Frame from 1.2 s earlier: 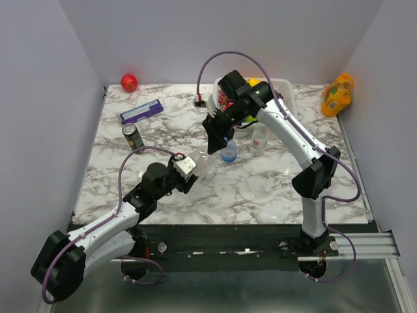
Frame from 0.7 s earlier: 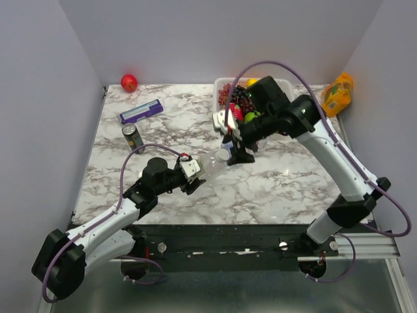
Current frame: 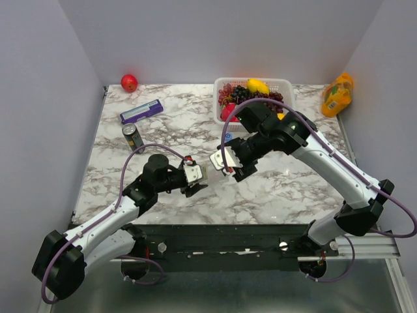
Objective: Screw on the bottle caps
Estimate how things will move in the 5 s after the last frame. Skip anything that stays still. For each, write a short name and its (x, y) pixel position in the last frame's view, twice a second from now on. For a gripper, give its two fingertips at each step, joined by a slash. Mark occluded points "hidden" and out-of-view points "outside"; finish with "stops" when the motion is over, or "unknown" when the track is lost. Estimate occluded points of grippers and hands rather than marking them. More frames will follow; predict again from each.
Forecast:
large clear plastic bottle: (213, 173) (213, 173) (207, 166) (205, 163) (205, 162) (209, 164) (209, 168) (207, 170) (208, 169) stops
robot's left gripper: (203, 168)/(208, 185) (203, 168)/(208, 185) (195, 164)/(203, 180) (192, 161)/(202, 175) (195, 161)/(205, 176) (186, 161)/(199, 182) (176, 160)/(194, 171) (179, 159)/(197, 165) (180, 162)/(197, 167) (177, 161)/(196, 166) (158, 134)/(181, 138)
robot's right gripper: (233, 175)/(223, 159) (230, 172)/(224, 161) (216, 161)/(215, 151) (213, 160)/(214, 147) (214, 156)/(215, 146) (221, 157)/(220, 147) (220, 162)/(218, 151) (215, 163)/(213, 153) (209, 162)/(208, 149) (206, 161)/(206, 140) (219, 132)/(231, 109)

